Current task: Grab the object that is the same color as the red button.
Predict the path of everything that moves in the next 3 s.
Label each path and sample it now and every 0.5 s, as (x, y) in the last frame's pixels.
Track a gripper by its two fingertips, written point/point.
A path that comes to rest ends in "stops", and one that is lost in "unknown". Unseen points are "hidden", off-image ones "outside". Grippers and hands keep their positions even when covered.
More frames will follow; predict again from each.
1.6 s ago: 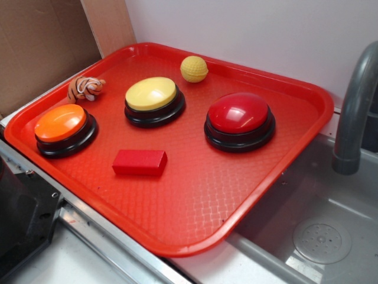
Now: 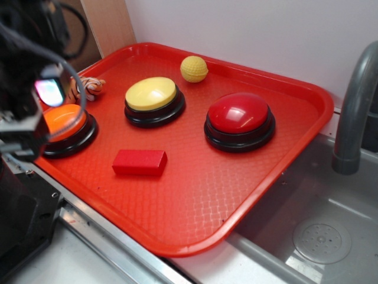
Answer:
red rectangular block: (140, 162) (140, 162) (140, 162) (139, 161) (132, 157) (126, 152) (122, 150)
robot's right gripper: (64, 104)/(45, 144) (87, 151)/(74, 186) (90, 144)/(79, 178) (119, 127)/(110, 158) (152, 151)/(134, 182) (149, 154)/(139, 181) (97, 108)/(100, 126)

